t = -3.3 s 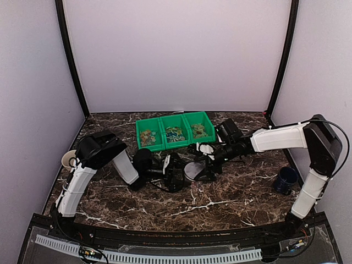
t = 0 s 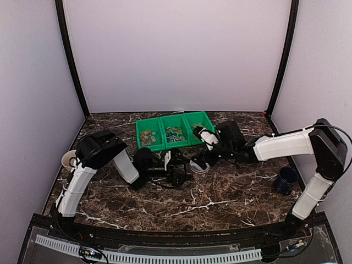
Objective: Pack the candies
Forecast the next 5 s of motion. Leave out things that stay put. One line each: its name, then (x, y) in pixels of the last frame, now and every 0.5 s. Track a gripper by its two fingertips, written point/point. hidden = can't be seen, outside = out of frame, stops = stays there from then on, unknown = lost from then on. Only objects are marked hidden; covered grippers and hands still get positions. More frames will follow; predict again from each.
robot's left gripper: (190, 162)/(191, 177) (189, 162)/(191, 177) (189, 161)/(191, 177) (195, 160)/(197, 176) (201, 159)/(201, 178) (203, 162)/(201, 179) (203, 165)/(201, 180) (202, 166)/(199, 181) stops
robot's right gripper: (191, 159)/(205, 146) (193, 161)/(206, 147) (199, 161)/(214, 147) (199, 160)/(213, 145) (202, 158)/(215, 142) (203, 160)/(216, 144) (205, 162)/(217, 145) (204, 171)/(209, 153) (202, 174)/(206, 156) (200, 174)/(204, 157) (200, 173)/(204, 158)

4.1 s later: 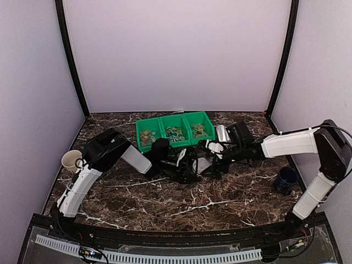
robot's right gripper: (202, 174)/(206, 156) (200, 174)/(204, 157) (199, 173)/(204, 158) (197, 172)/(206, 158) (194, 169)/(210, 157) (200, 164)/(216, 151) (202, 168)/(212, 151) (202, 170)/(206, 153) (202, 171)/(205, 154) stops

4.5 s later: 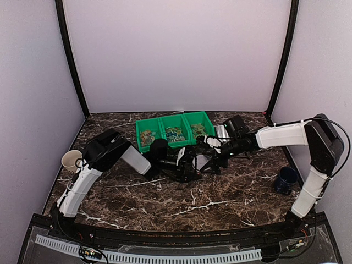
robot's right gripper: (201, 171)/(204, 155) (201, 170)/(203, 155) (200, 171)/(204, 156) (199, 170)/(205, 156) (197, 170)/(206, 156) (196, 168)/(208, 156) (194, 163)/(210, 155) (193, 162)/(212, 155) (194, 163)/(213, 155) (194, 166)/(211, 156) (194, 166)/(211, 156)

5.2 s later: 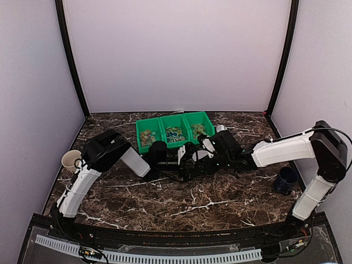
robot's right gripper: (195, 167)/(212, 157) (200, 178)/(216, 166) (207, 167)/(223, 154) (201, 161)/(218, 149) (202, 158)/(220, 148) (197, 152)/(214, 144) (198, 155)/(213, 143) (202, 169)/(209, 151) (200, 172)/(206, 155) stops

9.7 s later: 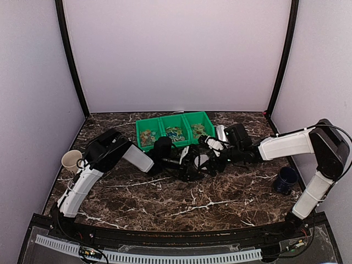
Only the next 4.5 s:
white round jar lid: (203, 162) (203, 162) (203, 162) (204, 161) (206, 160) (208, 160) (210, 162) (210, 161) stops
clear jar of candies: (203, 169) (203, 169) (202, 168) (204, 167) (205, 167) (207, 167) (208, 168) (209, 168) stops
robot's left gripper: (204, 165)/(202, 180) (204, 165)/(202, 180) (204, 165)/(202, 180) (204, 164)/(202, 179) (201, 160)/(202, 177) (202, 161)/(203, 177) (206, 164)/(204, 178) (206, 164)/(205, 177) (207, 162)/(207, 176) (206, 162)/(207, 176)
robot's right gripper: (199, 169)/(207, 156) (199, 169)/(207, 157) (198, 170)/(207, 157) (196, 168)/(206, 157) (199, 165)/(211, 156) (200, 165)/(214, 157) (201, 168)/(215, 158) (201, 166)/(217, 158) (201, 165)/(220, 158) (202, 165)/(219, 156)

